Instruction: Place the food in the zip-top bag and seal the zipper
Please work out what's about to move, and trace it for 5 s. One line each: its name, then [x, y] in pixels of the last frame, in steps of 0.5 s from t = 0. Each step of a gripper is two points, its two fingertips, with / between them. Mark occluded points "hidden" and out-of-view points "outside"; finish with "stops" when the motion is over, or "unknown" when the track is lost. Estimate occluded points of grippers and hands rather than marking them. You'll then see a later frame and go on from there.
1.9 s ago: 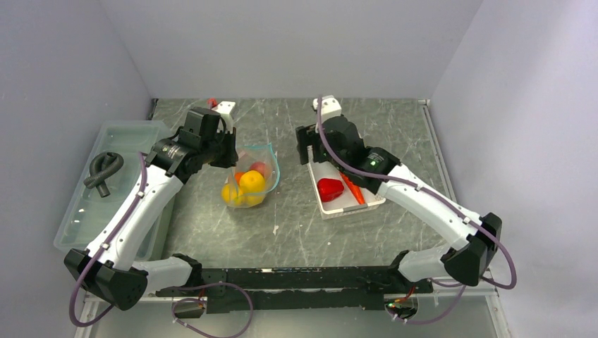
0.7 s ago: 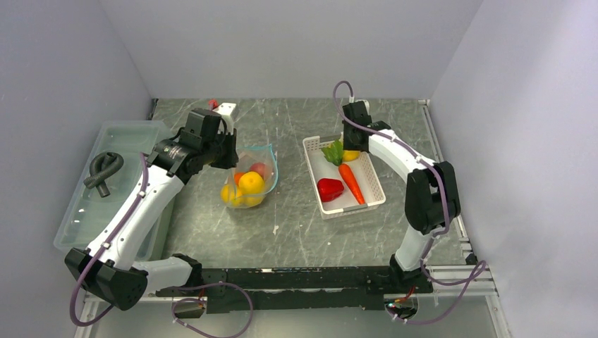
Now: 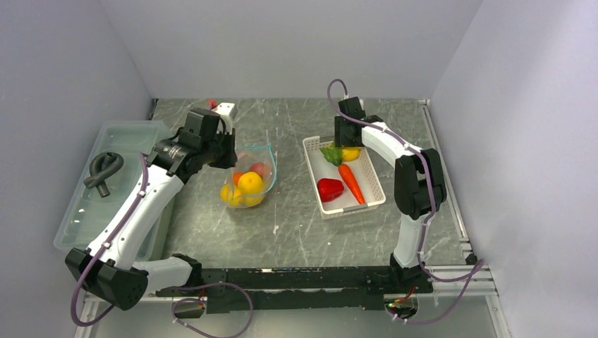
long yellow toy squash: [343, 154] [343, 154] [342, 157] [341, 161] [341, 160] [342, 157] [338, 150] [309, 152] [283, 166] [268, 173] [256, 176]
robot's right gripper: [341, 145]/[356, 145] [336, 148]/[357, 147] [333, 152]/[356, 151] [330, 166]/[353, 164] [333, 167]/[350, 165] [338, 159]/[354, 158] [329, 154]/[346, 151] [305, 165]/[321, 157] [280, 184]/[292, 173] [260, 183]/[273, 174] [254, 188]/[269, 182]

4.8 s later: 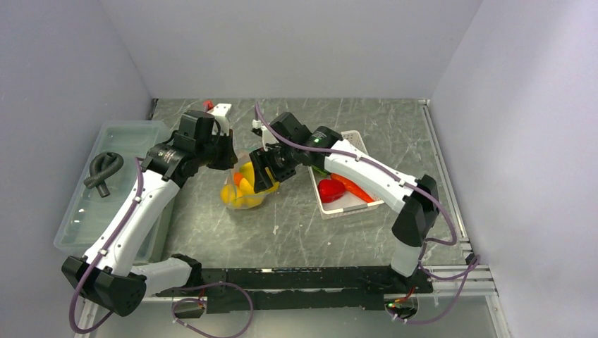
long yellow toy squash: [258, 178] [251, 170] [246, 174] [244, 177] stops
robot's right gripper: [256, 190]/[270, 183] [247, 180]/[263, 176] [237, 174]/[256, 170] [247, 176]/[263, 172] [269, 168]/[285, 160] [306, 175]/[325, 166] [335, 184]/[357, 177] [332, 194]/[354, 186] [325, 197]/[347, 187] [319, 189]/[342, 178] [321, 187]/[339, 179]

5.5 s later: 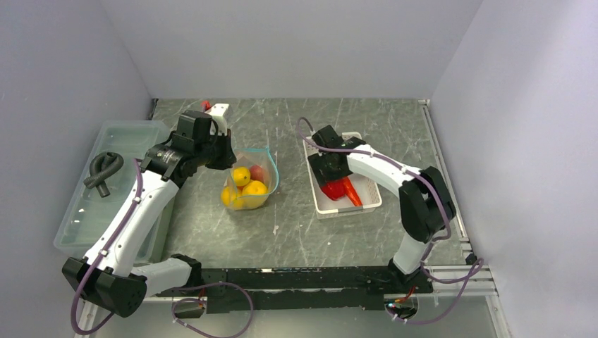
red bell pepper: [334, 189] [314, 175] [289, 167] [259, 168] [257, 177] [261, 178] [261, 179] [258, 186] stops
yellow lemon: [233, 197] [233, 197] [233, 197] [233, 197] [229, 197] [225, 198] stops
pink-red peach: [256, 174] [256, 174] [256, 174] hidden hidden [243, 170] [245, 169] [248, 170] stops
robot's right gripper: [323, 184]/[340, 177] [314, 164]/[333, 158] [282, 160]/[299, 150] [253, 165]/[269, 153] [246, 175]/[262, 164] [252, 176]/[269, 166] [249, 171]/[272, 158] [263, 169]/[283, 161] [273, 185]/[286, 181] [271, 185]/[277, 184] [273, 185]/[274, 185]

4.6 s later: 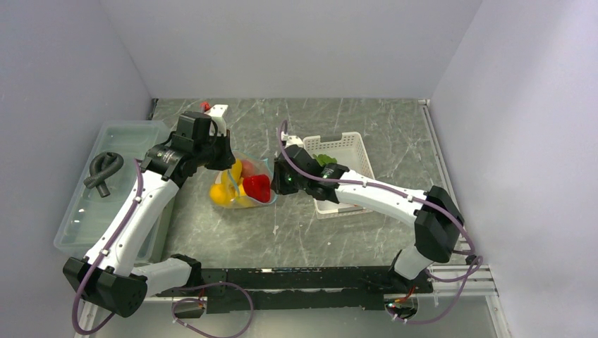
clear zip-top bag: [243, 183] [245, 181] [250, 182] [256, 184] [260, 186] [256, 186] [253, 186] [251, 186] stops
long yellow toy squash: [233, 174] [237, 172] [241, 174] [245, 176] [248, 177] [247, 176] [246, 175] stops
red bell pepper: [257, 189] [255, 186] [253, 188] [252, 193] [250, 196] [245, 197] [242, 196] [239, 195] stops
yellow lemon: [221, 194] [226, 196] [233, 199] [241, 203] [245, 206] [238, 204] [233, 202] [230, 200] stops
round yellow-orange fruit: [246, 194] [247, 193] [254, 193] [263, 193] [268, 194] [265, 197] [262, 197] [259, 196] stops
pink-red peach: [248, 170] [251, 168] [256, 170] [263, 173] [266, 176] [263, 179] [259, 181] stops
robot's left gripper: [234, 160]/[234, 160] [234, 161]/[234, 161] [233, 164]/[233, 164] [235, 163]/[235, 163] [238, 175]/[238, 175] [237, 166]/[237, 166] stops
robot's right gripper: [272, 186]/[275, 185] [272, 182]/[272, 182] [271, 167]/[271, 167] [283, 170]/[283, 170] [284, 182]/[284, 182] [279, 181]/[284, 179] [295, 156]/[311, 151] [330, 153]/[349, 152] [330, 168]/[350, 164] [330, 170]/[348, 165] [330, 178]/[345, 173]

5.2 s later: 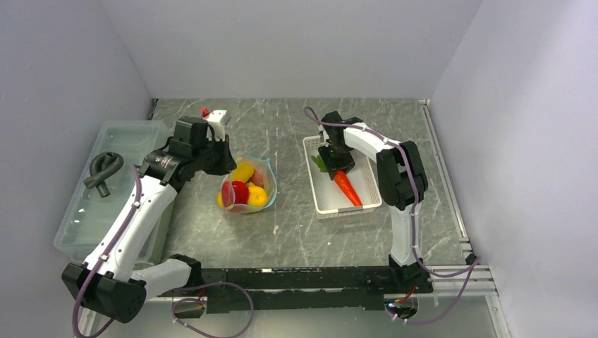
clear zip-top bag: [248, 186] [248, 186] [248, 186] [249, 186] [249, 186] [251, 188] [253, 192] [254, 196] [252, 200] [250, 192] [258, 191]
long yellow toy squash: [242, 173] [242, 173] [243, 173] [243, 173] [244, 173] [244, 175] [246, 178] [248, 181] [247, 184] hidden hidden
red bell pepper: [235, 194] [235, 194] [235, 194] [236, 195] [237, 195] [239, 198] [242, 204] [242, 210] [238, 211] [237, 199] [243, 202]
toy carrot with green leaves: [341, 180] [343, 169] [321, 164] [295, 161] [269, 157] [256, 168] [250, 181] [250, 194] [252, 200] [250, 192] [253, 189]
yellow lemon: [227, 199] [227, 199] [227, 199] [228, 199] [228, 200] [230, 201] [232, 206] [233, 210] [231, 211] [231, 197] [238, 205]
round yellow-orange fruit: [256, 196] [256, 196] [257, 196] [258, 197] [259, 197] [261, 199] [264, 204] [266, 210] [264, 214] [262, 203] [269, 200]
robot's left gripper: [235, 165]/[235, 165] [235, 165]/[235, 165] [236, 165]/[236, 165] [238, 166]/[238, 166] [240, 167]/[240, 167] [241, 168]/[241, 168] [242, 171]/[242, 171] [244, 176]/[244, 176] stops
robot's right gripper: [333, 178]/[344, 175] [336, 167]/[346, 164] [326, 139]/[337, 136] [293, 139]/[302, 131] [263, 152]/[268, 142] [249, 173]/[253, 159] [246, 190]/[247, 175] [248, 200]/[246, 185] [251, 203]/[250, 190] [248, 189]/[248, 177] [252, 188]/[254, 174]

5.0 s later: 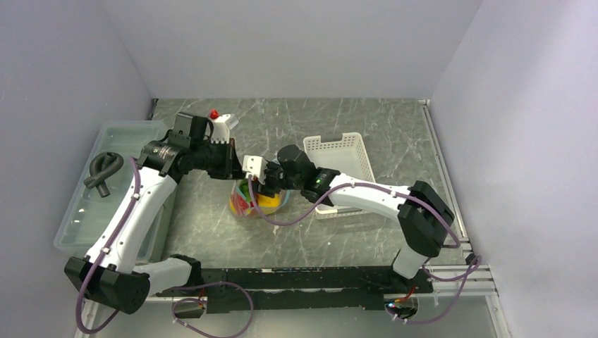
toy carrot with green leaves: [253, 189] [259, 184] [259, 183] [258, 182] [258, 181] [258, 181] [257, 181] [258, 181] [260, 179] stops
yellow lemon: [238, 205] [240, 219] stops
robot's right gripper: [252, 188]/[254, 173] [263, 187]/[267, 167] [269, 180]/[272, 171] [263, 177]/[263, 177] [261, 185]/[261, 185] [267, 185]/[267, 185] [266, 173]/[268, 171] [254, 182]/[257, 179] [255, 187]/[258, 185] [264, 176]/[270, 171] [284, 175]/[296, 163]

